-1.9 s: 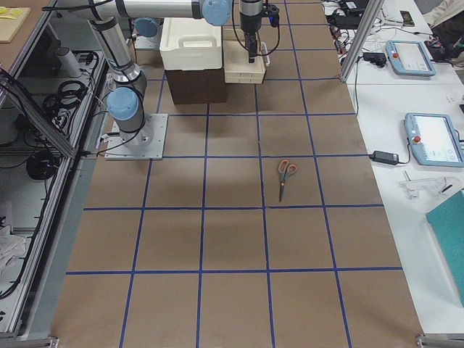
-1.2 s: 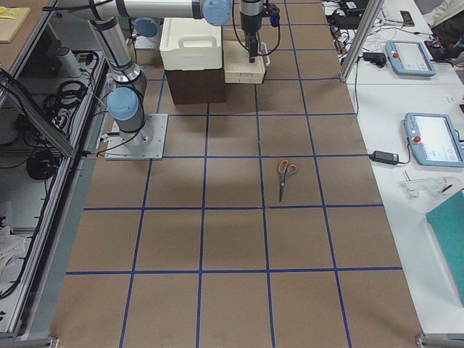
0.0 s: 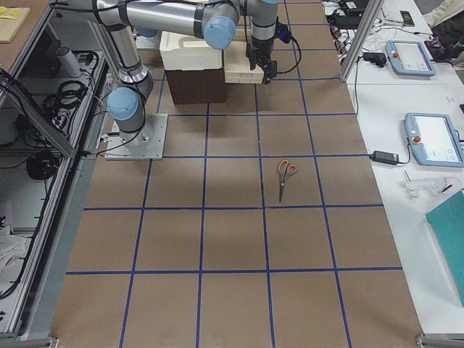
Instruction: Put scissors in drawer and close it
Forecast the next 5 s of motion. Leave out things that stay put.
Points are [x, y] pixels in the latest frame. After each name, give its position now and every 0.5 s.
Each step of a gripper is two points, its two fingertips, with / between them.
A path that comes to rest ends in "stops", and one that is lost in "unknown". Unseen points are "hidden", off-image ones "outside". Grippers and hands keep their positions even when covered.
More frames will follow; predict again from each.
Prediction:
robot's right gripper: [254, 70]/[267, 83] [262, 103]/[281, 114] [270, 137]/[292, 141] [275, 154]/[297, 158] [275, 165]/[296, 170] [274, 172]/[294, 175] [274, 174]/[294, 177] [274, 175]/[292, 178] [274, 176]/[292, 179] [275, 177]/[289, 180] [278, 179]/[285, 180]

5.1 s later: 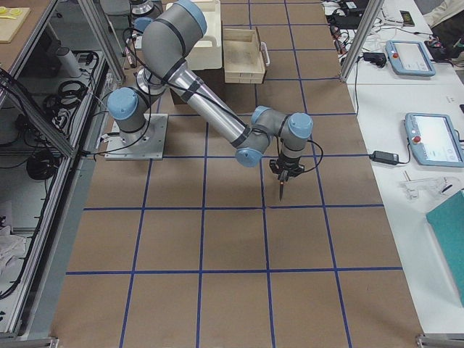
orange-handled scissors: [284, 175] [284, 134] [278, 95] [263, 61] [253, 48] [245, 47] [242, 48] [242, 50] stops
robot's right gripper: [279, 177]/[286, 178] [281, 149]/[288, 150] [276, 95]/[283, 95] [260, 59]/[266, 58] [245, 49]/[251, 49] [239, 48]/[244, 47] [238, 49]/[243, 49] [234, 43]/[250, 44] [244, 39]/[260, 45] [251, 39]/[261, 50] [255, 38]/[260, 51]

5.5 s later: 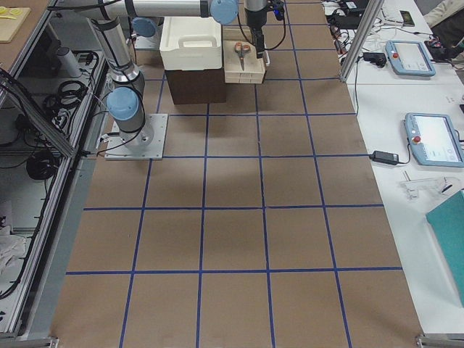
wooden drawer with white handle: [244, 56] [244, 56] [244, 56] [244, 56] [244, 56] [235, 56] [224, 56] [215, 56] [210, 56] [206, 56] [206, 56]
robot's left gripper: outside [267, 9]/[273, 18] [280, 30]/[286, 40] [281, 46]/[286, 57] [276, 53]/[279, 65] [265, 55]/[268, 67] [251, 48]/[253, 61] [241, 46]/[242, 59] [232, 44]/[233, 57] [239, 43]/[240, 56] [249, 27]/[250, 39]

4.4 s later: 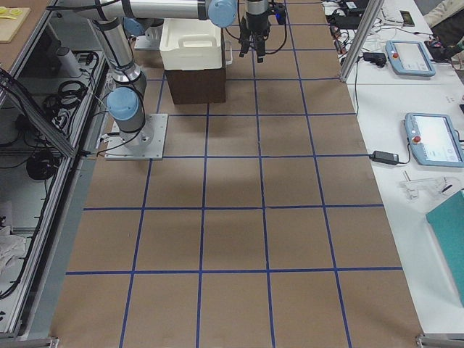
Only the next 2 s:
robot's left gripper: [237, 43]/[238, 56] [249, 31]/[250, 42] [242, 1]/[244, 11] outside outside

